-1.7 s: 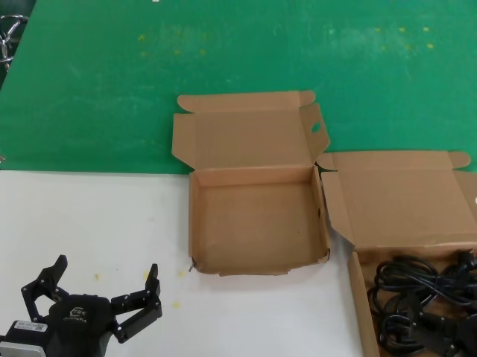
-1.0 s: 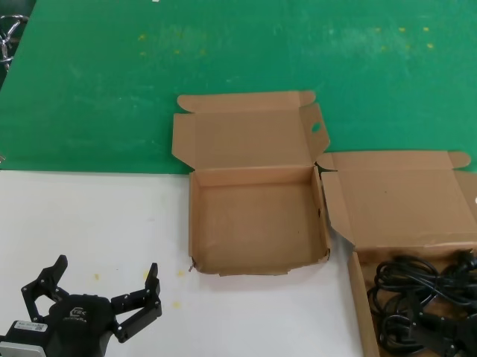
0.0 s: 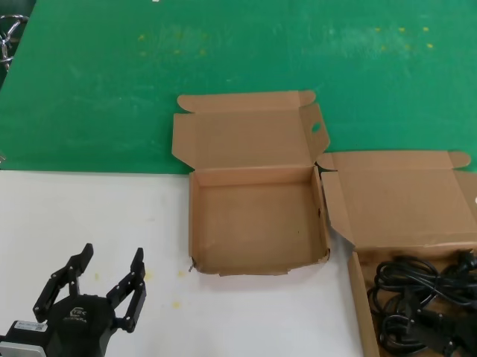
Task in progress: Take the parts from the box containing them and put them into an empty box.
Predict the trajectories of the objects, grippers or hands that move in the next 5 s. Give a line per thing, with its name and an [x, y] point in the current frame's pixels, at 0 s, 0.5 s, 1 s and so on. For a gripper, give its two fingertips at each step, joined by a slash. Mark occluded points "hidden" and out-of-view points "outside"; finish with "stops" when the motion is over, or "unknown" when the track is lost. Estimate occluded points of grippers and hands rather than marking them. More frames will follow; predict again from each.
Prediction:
bundled black power cord: [425, 275] [425, 275] [425, 275] [425, 275] [425, 275] [425, 275] [425, 275] [425, 277] [425, 277] [422, 265] [393, 218]
left gripper: [89, 245]/[140, 249] [98, 244]/[132, 247] [108, 244]/[123, 246] [113, 244]/[118, 245] stops
right gripper: [408, 288]/[476, 260] [398, 285]/[446, 236] [388, 283]/[416, 212] [385, 297]/[393, 217] [393, 325]/[389, 256] [410, 319]/[405, 251] [419, 313]/[413, 255] [424, 300]/[420, 266] [428, 288]/[426, 275] [423, 273]/[423, 262] [396, 224]/[396, 214]

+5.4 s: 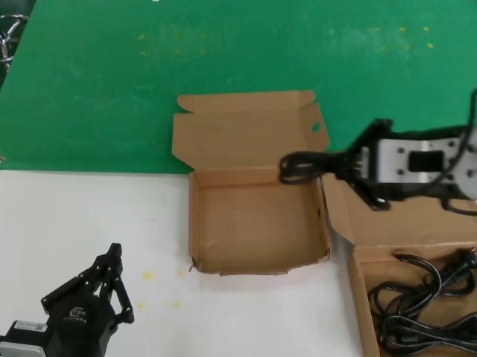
bundled black power cord: [333, 164] [277, 179] [265, 200] [259, 208] [252, 215] [248, 219] stops
left gripper: [113, 244]/[118, 245] [113, 244]/[118, 245] [113, 244]/[118, 245] [113, 244]/[118, 245] [113, 244]/[118, 245] [113, 244]/[120, 245] [104, 244]/[129, 246] [86, 246]/[143, 252] [70, 252]/[151, 260] [64, 255]/[154, 263] [63, 257]/[154, 265]
right gripper: [335, 168]/[335, 158] [280, 182]/[280, 173] [266, 205]/[265, 194] [272, 182]/[293, 151] [279, 159]/[322, 108] [283, 147]/[344, 80] [284, 159]/[352, 91] [292, 178]/[364, 118] [313, 199]/[391, 152] [348, 229]/[430, 193] [388, 263]/[473, 237]

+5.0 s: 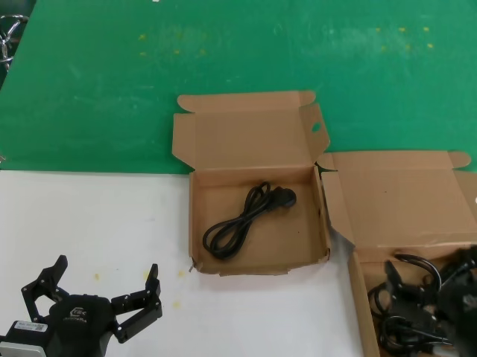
right gripper: [388, 263]/[473, 237] [412, 289]/[476, 263] stops

